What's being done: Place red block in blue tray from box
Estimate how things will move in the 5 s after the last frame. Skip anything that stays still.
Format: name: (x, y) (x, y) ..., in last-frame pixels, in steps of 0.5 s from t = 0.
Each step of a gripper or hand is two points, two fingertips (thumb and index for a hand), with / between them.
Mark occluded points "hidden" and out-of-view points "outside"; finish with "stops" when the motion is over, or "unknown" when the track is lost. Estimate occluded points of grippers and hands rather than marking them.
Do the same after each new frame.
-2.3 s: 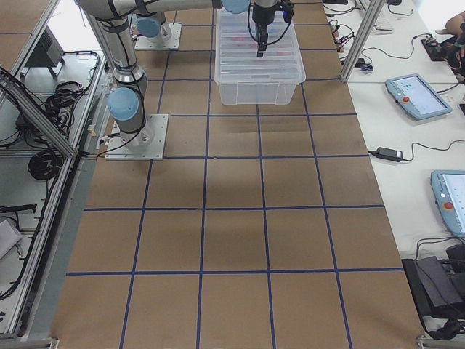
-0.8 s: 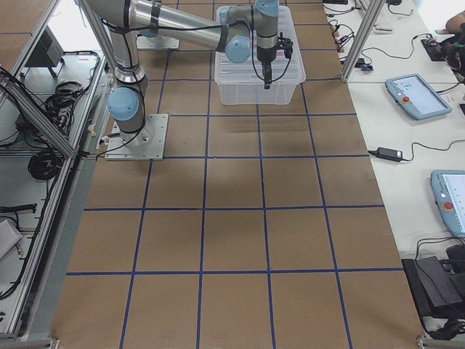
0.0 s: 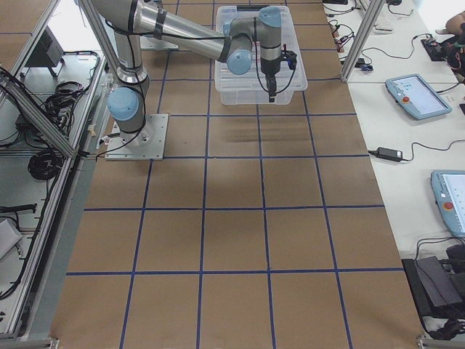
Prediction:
clear plastic box lid: (259, 49) (260, 64) (260, 67) stops
black robot gripper: (272, 102)/(272, 98) (272, 121)/(272, 117) (274, 114)/(274, 111) (276, 104)/(276, 100) (272, 91)/(272, 87) (264, 76)/(264, 73) (256, 61)/(256, 58) (254, 58)/(254, 55) stops

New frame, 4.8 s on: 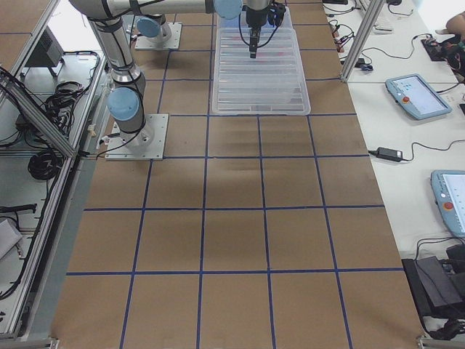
clear plastic box lid: (259, 68) (259, 68) (259, 68) (259, 68) (259, 68) (259, 68) (259, 66) (259, 58) (259, 51) (259, 47) (259, 45)
black robot gripper: (253, 58)/(253, 55) (253, 58)/(253, 55) (253, 58)/(253, 55) (257, 73)/(257, 68) (259, 96)/(260, 89) (260, 119)/(263, 113) (261, 131)/(265, 126) (262, 121)/(266, 116) (263, 110)/(268, 105) (266, 97)/(270, 92) (266, 84)/(270, 78)

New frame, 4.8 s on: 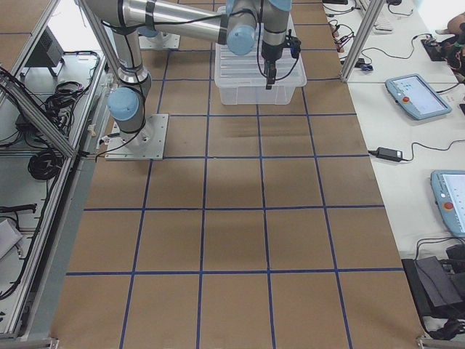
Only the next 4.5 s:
black robot gripper: (268, 89)/(272, 84) (263, 76)/(266, 70) (258, 62)/(261, 56) (258, 58)/(260, 52) stops
human hand: (442, 33)/(437, 31) (438, 38)/(432, 36) (435, 43)/(428, 42) (434, 44)/(427, 43) (434, 44)/(427, 43) (434, 45)/(428, 43) stops

